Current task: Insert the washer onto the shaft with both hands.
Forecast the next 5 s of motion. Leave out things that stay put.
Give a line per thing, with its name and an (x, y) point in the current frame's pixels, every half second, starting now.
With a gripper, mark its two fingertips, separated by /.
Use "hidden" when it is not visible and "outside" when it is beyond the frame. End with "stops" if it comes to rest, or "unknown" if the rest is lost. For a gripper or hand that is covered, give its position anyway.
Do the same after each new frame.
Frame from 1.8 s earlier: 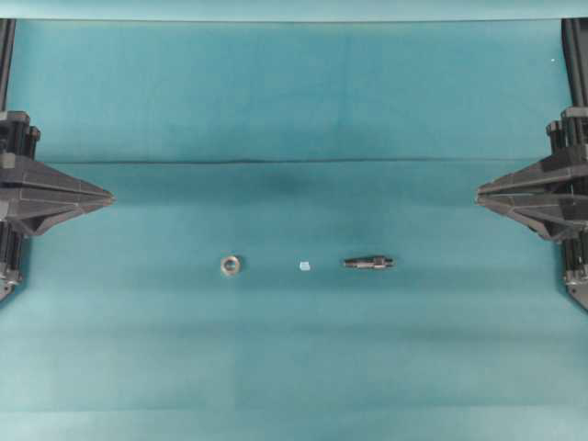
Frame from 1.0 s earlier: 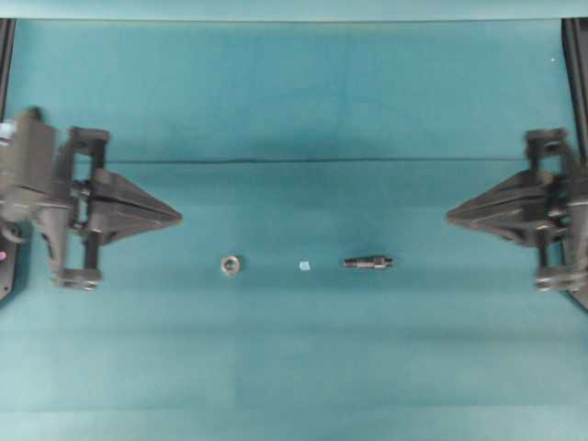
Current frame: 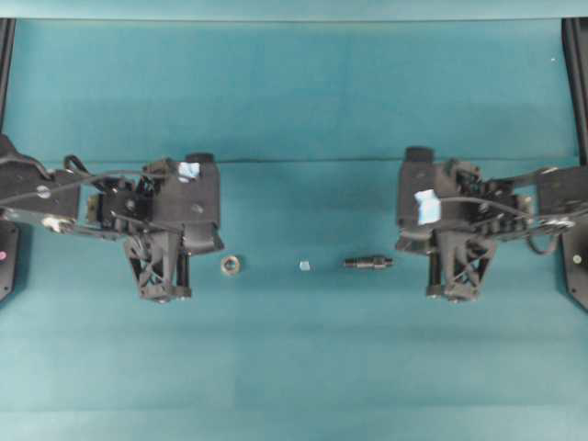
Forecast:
robot's left gripper: (228, 244)/(228, 246) (228, 253)/(228, 255) (235, 255)/(235, 257) (239, 243)/(237, 296) (242, 243)/(241, 294) (244, 239)/(243, 290) (233, 242)/(232, 292) (235, 241)/(235, 291) stops
robot's right gripper: (402, 248)/(402, 248) (396, 253)/(396, 253) (389, 254)/(389, 254) (382, 279)/(386, 231) (383, 285)/(384, 233) (378, 291)/(377, 239) stops

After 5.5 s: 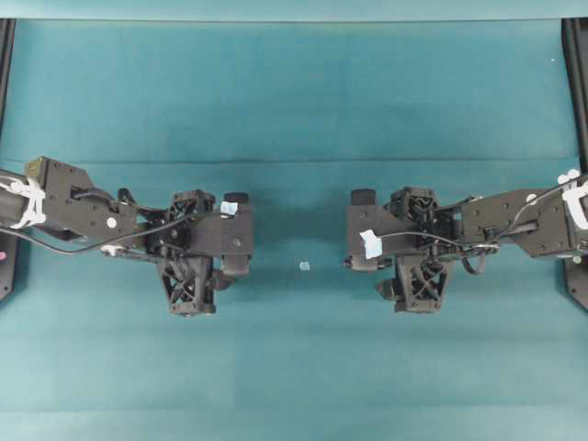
silver metal washer: hidden hidden hidden hidden (246, 250) (262, 240) (278, 230) (289, 228) (296, 230) (301, 235) (307, 237)
dark threaded metal shaft: (368, 263) (368, 263) (368, 264) (362, 255) (354, 244) (346, 242) (338, 240) (339, 242) (337, 243) (331, 242) (329, 242)
robot's left gripper: (238, 250)/(238, 283) (239, 257)/(239, 278) (239, 257)/(239, 278) (247, 252)/(247, 273) (256, 237)/(256, 260) (279, 215)/(279, 239) (283, 210)/(284, 235) (293, 217)/(294, 240) (295, 216)/(297, 239) (304, 220)/(305, 244) (309, 222)/(310, 246)
robot's right gripper: (382, 281)/(381, 248) (381, 269)/(381, 261) (381, 268)/(380, 262) (375, 256)/(375, 250) (364, 250)/(365, 244) (347, 246)/(347, 240) (339, 241)/(339, 235) (352, 248)/(353, 242) (348, 250)/(348, 244) (343, 249)/(343, 243) (339, 248)/(339, 241)

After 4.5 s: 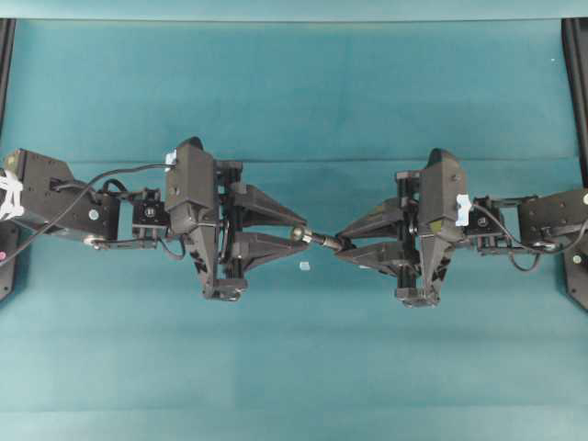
silver metal washer: (301, 235) (307, 237) (314, 239) (319, 241) (320, 242) (326, 242) (326, 241) (327, 241) (325, 239) stops
robot's left gripper: (304, 221)/(305, 244) (309, 222)/(310, 246) (312, 229)/(313, 252) (321, 230)/(322, 253) (320, 234)/(322, 257) (326, 235)/(328, 258) (324, 237)/(325, 259) (326, 237)/(328, 260) (326, 237)/(328, 260) (326, 232)/(329, 266) (326, 224)/(330, 275)
robot's right gripper: (343, 249)/(343, 243) (338, 248)/(338, 241) (337, 249)/(338, 243) (337, 250)/(338, 243) (337, 249)/(338, 242) (332, 247)/(332, 241) (331, 246)/(332, 240) stops

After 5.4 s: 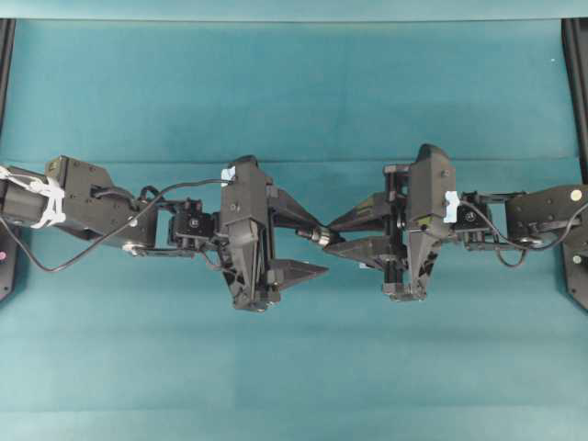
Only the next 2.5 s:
robot's left gripper: (325, 225)/(329, 276) (321, 227)/(325, 277) (301, 225)/(304, 275) (274, 220)/(277, 271) (268, 218)/(270, 269) (268, 218)/(270, 269)

